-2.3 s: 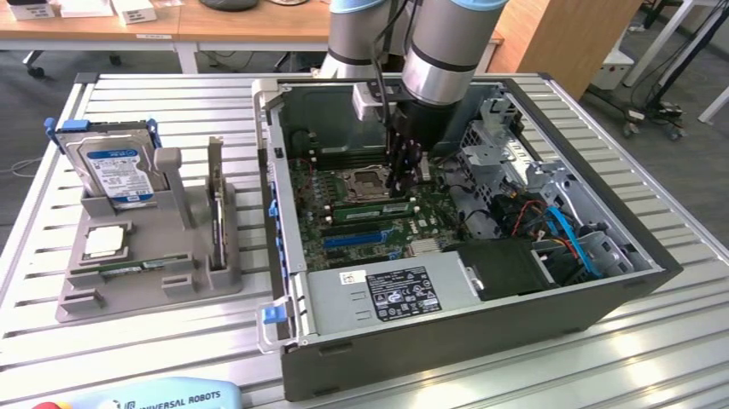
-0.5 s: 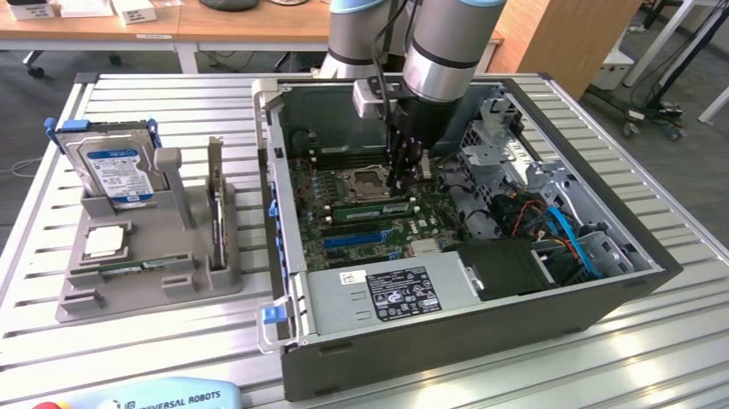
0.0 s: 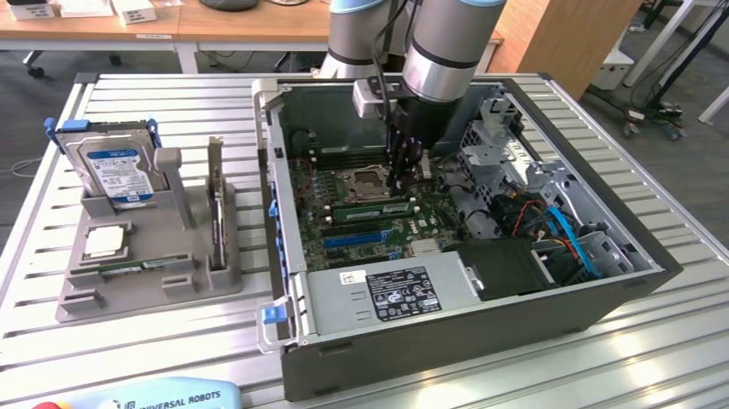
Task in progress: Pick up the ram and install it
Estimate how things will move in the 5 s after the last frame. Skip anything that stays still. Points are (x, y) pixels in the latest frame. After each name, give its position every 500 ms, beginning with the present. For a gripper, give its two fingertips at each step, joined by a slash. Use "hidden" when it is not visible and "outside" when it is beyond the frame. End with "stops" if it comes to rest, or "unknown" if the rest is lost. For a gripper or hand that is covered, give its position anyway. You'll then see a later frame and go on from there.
black robot gripper: (395, 195)/(392, 185) (394, 193)/(393, 188) (394, 192)/(393, 189) (394, 192)/(393, 189) (400, 192)/(399, 189) (406, 192)/(405, 189) (411, 192)/(410, 188) (415, 191)/(414, 188) stops

